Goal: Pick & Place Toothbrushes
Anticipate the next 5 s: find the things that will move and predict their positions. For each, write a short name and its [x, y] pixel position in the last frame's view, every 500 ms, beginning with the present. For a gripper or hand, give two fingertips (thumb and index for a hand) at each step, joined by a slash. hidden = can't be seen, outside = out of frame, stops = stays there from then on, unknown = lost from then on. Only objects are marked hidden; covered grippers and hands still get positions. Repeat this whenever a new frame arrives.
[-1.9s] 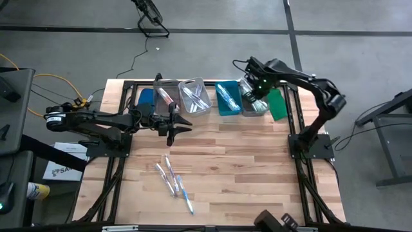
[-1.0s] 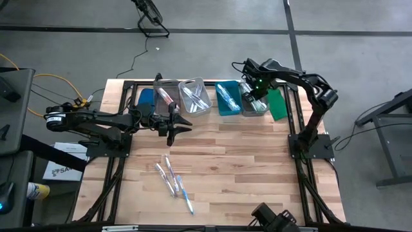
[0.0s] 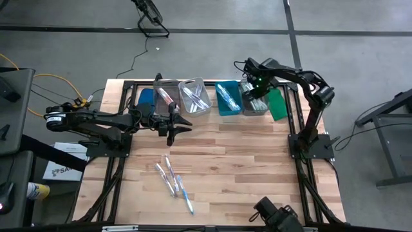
wrapped pale purple toothbrush: [165, 180] [165, 180] [165, 180] [165, 180] [165, 180] [165, 180] [165, 180] [167, 179] [168, 179] [169, 172] [180, 159]
robot's left gripper: [192, 124]/[192, 129] [193, 126]/[192, 130] [194, 125]/[193, 129] [183, 140]/[180, 144] [171, 157]/[168, 160] [164, 171]/[161, 174] [164, 172]/[161, 175] [165, 172]/[163, 173] [163, 171]/[163, 171] [166, 165]/[165, 165] [175, 155]/[175, 155]
robot's right gripper: [258, 99]/[261, 98] [254, 100]/[261, 97] [248, 117]/[252, 111] [240, 139]/[242, 132] [238, 145]/[239, 137] [238, 145]/[239, 137] [235, 148]/[236, 140] [234, 148]/[236, 141] [235, 151]/[235, 143] [237, 155]/[236, 147] [239, 151]/[238, 143]

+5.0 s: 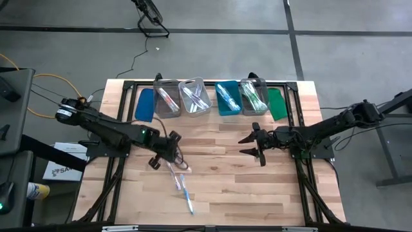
wrapped pale purple toothbrush: [180, 159] [190, 130] [196, 106] [197, 98] stops
hand on the left: outside outside [161, 231]/[164, 226] [161, 229]/[164, 222] [160, 227]/[164, 218] [159, 226]/[163, 215] [158, 225]/[162, 213] outside outside outside outside
robot's left gripper: [175, 155]/[175, 155] [187, 125]/[187, 125] [194, 96]/[194, 96] [191, 91]/[191, 91] [190, 89]/[190, 89] [191, 90]/[191, 90] [190, 90]/[187, 92] [188, 92]/[184, 96] [186, 128]/[181, 131] [191, 161]/[186, 163] [192, 181]/[186, 183]

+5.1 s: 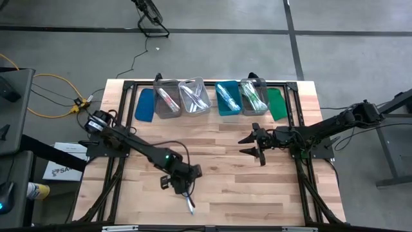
wrapped blue toothbrush: [187, 195] [187, 195] [187, 195] [187, 194] [187, 193] [187, 193] [187, 193] [191, 190] [200, 174] [207, 159] [212, 146]
robot's left gripper: [191, 183]/[186, 185] [190, 189]/[185, 191] [189, 189]/[184, 191] [190, 186]/[184, 188] [190, 182]/[184, 184] [188, 185]/[182, 186] [186, 185]/[185, 185] [191, 182]/[191, 182] [198, 166]/[197, 166] [205, 152]/[205, 152] [210, 139]/[210, 139]

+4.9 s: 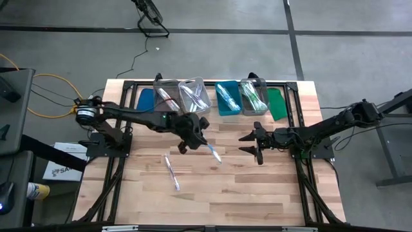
wrapped blue toothbrush: [210, 148] [216, 140] [221, 132] [224, 128] [226, 128] [229, 114] [228, 106] [226, 100] [223, 97] stops
robot's left gripper: [207, 142]/[207, 142] [217, 127]/[217, 127] [217, 124]/[217, 124] [217, 125]/[217, 125] [216, 122]/[215, 124] [206, 116]/[205, 120] [204, 120]/[203, 124] [190, 120]/[191, 124] stops
robot's right gripper: [238, 148]/[238, 141] [233, 142]/[234, 134] [221, 133]/[224, 125] [221, 132]/[223, 127] [222, 129]/[223, 127] [227, 114]/[228, 113] [234, 93]/[236, 92] [232, 89]/[233, 88] [229, 86]/[230, 86] [224, 88]/[226, 88] [223, 89]/[229, 88]

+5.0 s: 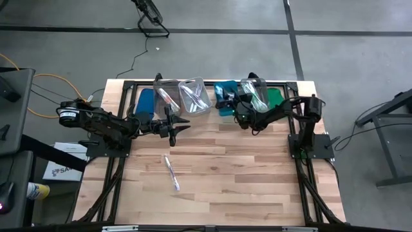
robot's right gripper: [223, 89]/[229, 88] [225, 93]/[233, 91] [230, 107]/[235, 102] [235, 116]/[237, 113] [236, 117]/[239, 112] [235, 118]/[238, 111] [237, 114]/[238, 110] [237, 113]/[237, 112] [238, 111]/[238, 111] [239, 106]/[240, 105] [236, 102]/[236, 102]

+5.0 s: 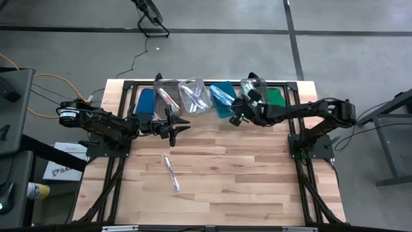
robot's left gripper: [190, 123]/[191, 127] [190, 123]/[191, 127] [190, 123]/[191, 127] [190, 123]/[191, 127] [190, 123]/[191, 127] [190, 123]/[191, 127] [190, 123]/[191, 127] [190, 123]/[191, 127] [193, 127]/[193, 131] [196, 141]/[194, 144] [177, 155]/[173, 157]
robot's right gripper: [236, 102]/[236, 102] [236, 105]/[236, 104] [234, 107]/[237, 104] [228, 109]/[232, 104] [229, 110]/[229, 110] [232, 106]/[232, 106] [233, 104]/[233, 104] [233, 105]/[233, 104] [242, 120]/[244, 116] [244, 135]/[246, 131] [244, 144]/[246, 139]

